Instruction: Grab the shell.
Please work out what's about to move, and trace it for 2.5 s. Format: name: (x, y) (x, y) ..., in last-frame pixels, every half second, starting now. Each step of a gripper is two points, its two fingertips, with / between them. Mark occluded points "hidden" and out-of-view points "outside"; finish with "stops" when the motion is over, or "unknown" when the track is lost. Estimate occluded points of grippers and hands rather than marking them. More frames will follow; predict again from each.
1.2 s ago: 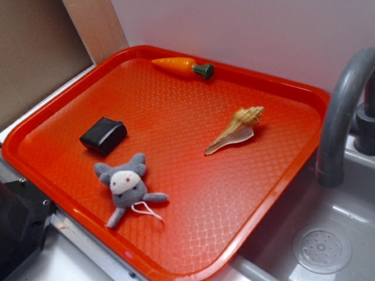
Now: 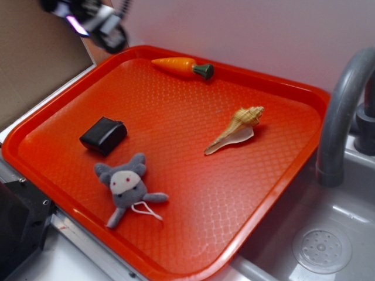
tan spiral seashell: (238, 128) (238, 128) (238, 128) (237, 128) (233, 127) (228, 126)
robot's right gripper: (99, 31)/(122, 42) (171, 58)/(201, 73) (209, 85)/(240, 99) (223, 103)/(250, 115) (231, 108)/(258, 128) (232, 112)/(251, 127)

